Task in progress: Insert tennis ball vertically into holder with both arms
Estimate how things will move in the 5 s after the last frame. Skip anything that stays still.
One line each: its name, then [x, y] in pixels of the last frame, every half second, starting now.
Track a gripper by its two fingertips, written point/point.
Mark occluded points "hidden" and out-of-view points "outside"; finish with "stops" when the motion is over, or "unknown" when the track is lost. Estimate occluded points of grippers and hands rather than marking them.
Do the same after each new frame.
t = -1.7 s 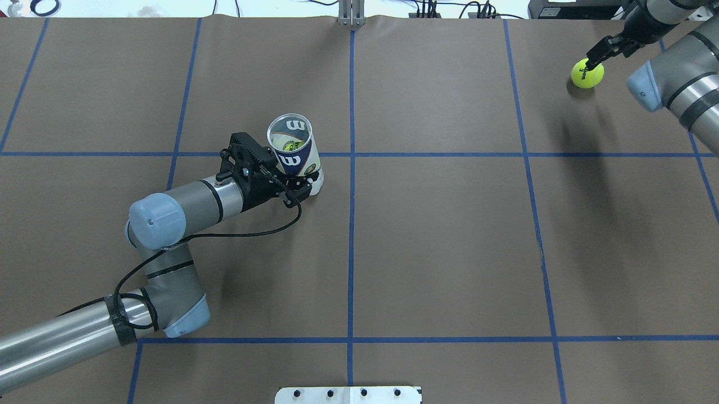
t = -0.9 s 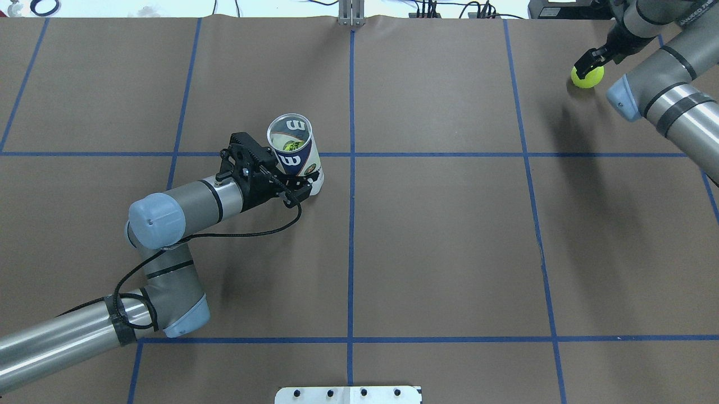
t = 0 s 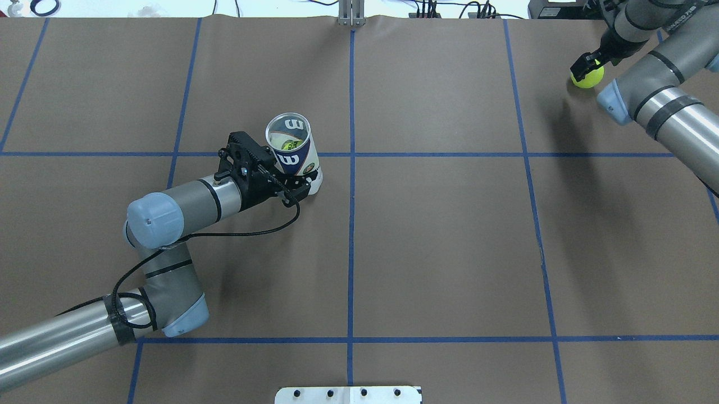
yellow tennis ball: [586, 74] [587, 74] [584, 61] [570, 28] [508, 30] [408, 67] [322, 99] [291, 109] [288, 120] [288, 126] [288, 132]
robot's right gripper: [575, 77]/[609, 62] [571, 81]/[605, 66] [569, 73]/[593, 62] [561, 25]/[587, 17] [497, 20]/[528, 21] [378, 68]/[413, 77] [298, 93]/[336, 102] [272, 107]/[310, 114] [270, 115]/[307, 121] [260, 110]/[312, 120] [266, 110]/[298, 116]

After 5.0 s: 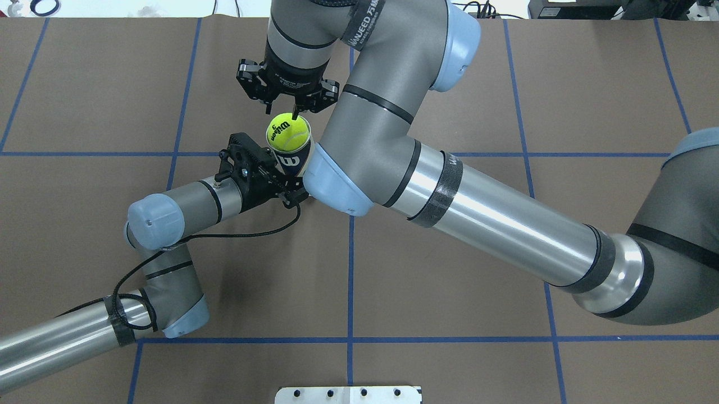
yellow tennis ball: [288, 132] [289, 135] [290, 138] [292, 148] [295, 157] stops
robot's left gripper: [294, 155]/[315, 174] [294, 155]/[315, 175] [295, 155]/[316, 174] [294, 155]/[316, 175] [292, 154]/[317, 177] [288, 153]/[316, 178] [287, 153]/[315, 179] [279, 156]/[306, 182] [280, 158]/[308, 184] [271, 166]/[298, 194] [261, 196]/[287, 225]
robot's right gripper: [266, 110]/[298, 116] [286, 119]/[286, 119] [288, 130]/[288, 130] [276, 111]/[302, 116] [273, 82]/[325, 97] [286, 64]/[338, 80] [299, 52]/[351, 69] [305, 47]/[357, 65] [320, 42]/[371, 59] [326, 39]/[376, 57] [347, 37]/[397, 54]

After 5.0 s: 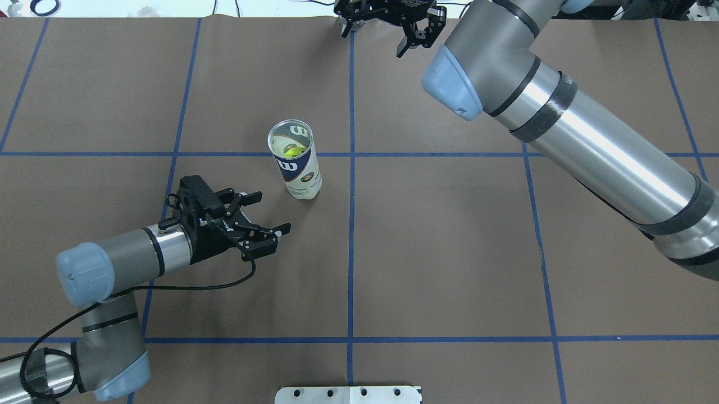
robot's left gripper: [261, 196]/[287, 225] [200, 211]/[223, 244] [116, 157]/[141, 184] [9, 102]/[48, 123] outside outside outside outside outside stops
robot's right gripper: [347, 37]/[397, 54] [464, 50]/[507, 60] [585, 87]/[624, 81] [671, 115]/[707, 103] [716, 137]/outside outside outside outside stops

